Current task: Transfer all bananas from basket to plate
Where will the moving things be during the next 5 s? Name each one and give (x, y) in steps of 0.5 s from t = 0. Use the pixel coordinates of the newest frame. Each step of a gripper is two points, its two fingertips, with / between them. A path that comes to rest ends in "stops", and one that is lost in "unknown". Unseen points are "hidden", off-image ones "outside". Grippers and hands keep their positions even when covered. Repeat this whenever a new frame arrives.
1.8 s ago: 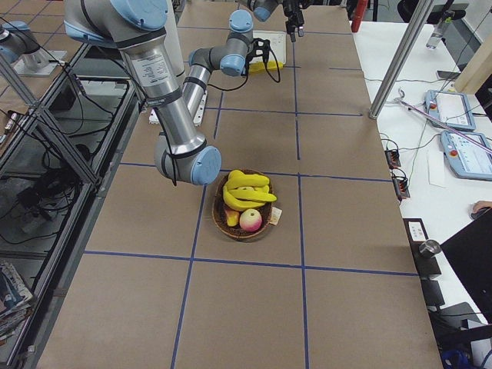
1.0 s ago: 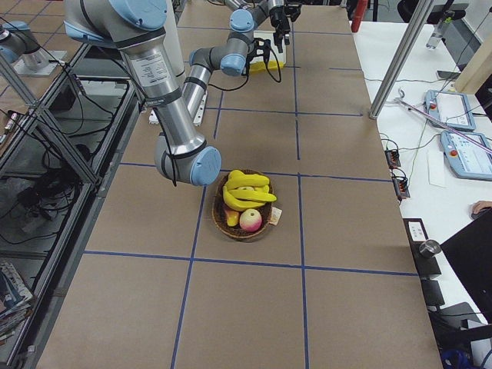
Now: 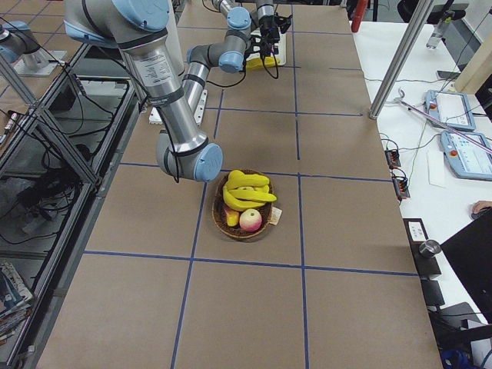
yellow banana: (259, 62) (259, 62) (258, 61) (258, 61) (260, 55) (262, 50) (265, 44) (267, 39) (269, 35) stops
robot's left gripper: (267, 66)/(273, 58) (264, 68)/(270, 60) (265, 67)/(267, 64) (265, 67)/(267, 64) (272, 67)/(274, 65) (272, 53)/(273, 55) (271, 44)/(272, 47) (275, 40)/(276, 43) (275, 35)/(277, 39) (272, 34)/(274, 38) (276, 30)/(281, 38)
robot's right gripper: (243, 64)/(243, 72) (243, 64)/(243, 71) (243, 64)/(243, 71) (243, 56)/(243, 73) (249, 49)/(248, 69) (258, 54)/(257, 74) (259, 59)/(258, 78) (259, 59)/(258, 78) (260, 59)/(258, 78) (260, 60)/(258, 79) (264, 64)/(261, 83)

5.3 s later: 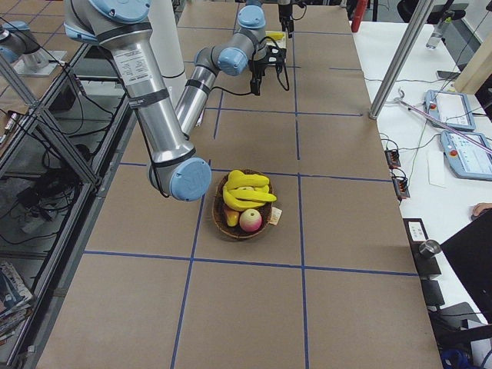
robot's left gripper: (282, 33)/(288, 40) (279, 50)/(286, 56) (275, 58)/(283, 63) stops
robot's right gripper: (263, 76)/(258, 94) (252, 112)/(250, 129) (239, 138)/(240, 152) (235, 150)/(239, 162) (233, 162)/(239, 175) (233, 168)/(239, 182) (232, 172)/(237, 186) (232, 176)/(236, 188) (234, 180)/(237, 190) (236, 182)/(238, 188) (239, 178)/(241, 184)

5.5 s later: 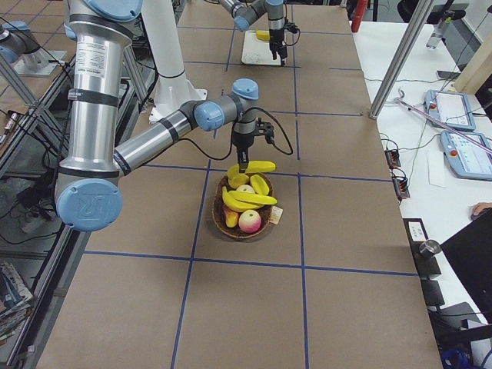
yellow banana: (252, 168) (259, 134) (264, 107) (262, 94) (259, 81) (257, 71) (256, 70) (256, 71) (260, 65) (267, 58) (273, 50)
robot's left gripper: (274, 61)/(281, 67) (274, 62)/(281, 67) (276, 64)/(284, 64) (269, 70)/(277, 65) (265, 73)/(273, 67) (262, 76)/(269, 71) (259, 79)/(264, 76) (259, 79)/(262, 77) (265, 78)/(268, 76) (277, 68)/(280, 69) (277, 54)/(279, 56)
robot's right gripper: (241, 164)/(242, 172) (248, 132)/(250, 139) (255, 102)/(257, 109) (255, 85)/(256, 93) (250, 74)/(251, 82) (246, 69)/(247, 77) (246, 69)/(247, 77) (246, 66)/(247, 75) (245, 58)/(247, 76) (247, 60)/(249, 79) (252, 67)/(253, 86)

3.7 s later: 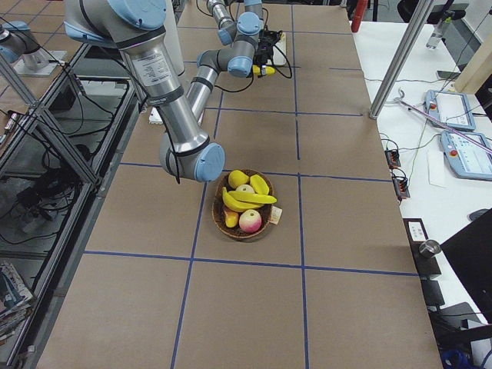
yellow banana: (256, 71) (262, 63) (269, 55) (273, 49) (272, 47) (270, 45) stops
robot's left gripper: (260, 79)/(263, 77) (269, 76)/(272, 75) (278, 64)/(281, 65) (275, 50)/(277, 52) (270, 42)/(272, 45) (270, 42)/(272, 45) (271, 38)/(273, 46) (273, 34)/(274, 43) (277, 36)/(282, 42) (275, 43)/(281, 49) (274, 45)/(279, 51)
robot's right gripper: (245, 62)/(247, 76) (245, 57)/(248, 76) (248, 63)/(250, 81) (252, 68)/(254, 87) (253, 71)/(254, 90) (253, 73)/(254, 91) (254, 76)/(255, 95) (256, 91)/(255, 110) (255, 122)/(250, 140) (254, 150)/(251, 168) (256, 169)/(254, 189)

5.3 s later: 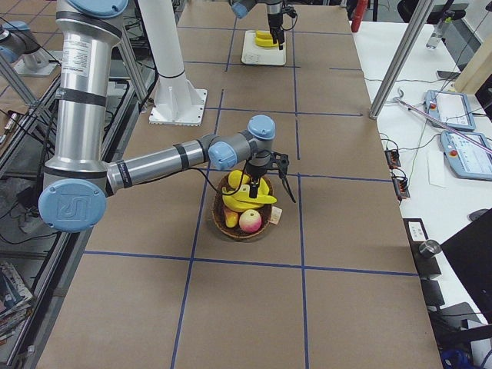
yellow banana: (253, 198) (253, 198) (253, 198) (252, 197) (252, 192) (254, 179) (263, 155) (268, 129) (263, 107) (259, 85) (258, 83)
robot's left gripper: (274, 46)/(280, 51) (274, 46)/(280, 51) (274, 45)/(280, 51) (274, 45)/(280, 51) (274, 45)/(280, 51) (274, 45)/(280, 51) (274, 46)/(280, 51) (274, 52)/(280, 57) (268, 65)/(275, 65) (265, 73)/(272, 72) (261, 76)/(267, 76)
robot's right gripper: (255, 179)/(253, 198) (252, 180)/(250, 199) (249, 183)/(247, 201) (246, 185)/(244, 204) (245, 190)/(243, 202) (245, 182)/(244, 192) (259, 149)/(259, 158) (266, 114)/(267, 122) (259, 94)/(259, 102) (253, 86)/(253, 93) (251, 82)/(251, 89)

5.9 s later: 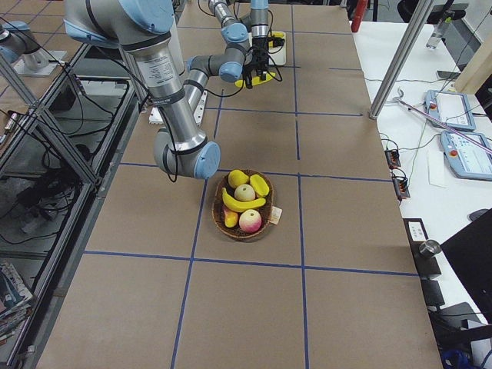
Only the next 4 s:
yellow banana: (255, 80) (257, 79) (260, 78) (262, 72) (267, 49) (268, 45) (267, 48) stops
robot's left gripper: (258, 82)/(263, 82) (260, 83)/(262, 84) (262, 82)/(264, 82) (270, 74)/(272, 75) (273, 53)/(274, 55) (269, 48)/(270, 51) (268, 48)/(269, 51) (268, 44)/(271, 52) (270, 41)/(272, 48)
robot's right gripper: (249, 81)/(250, 88) (248, 80)/(249, 87) (245, 72)/(248, 88) (244, 71)/(247, 87) (246, 75)/(248, 92) (247, 76)/(249, 93) (248, 76)/(250, 93) (250, 77)/(252, 94) (254, 96)/(255, 113)

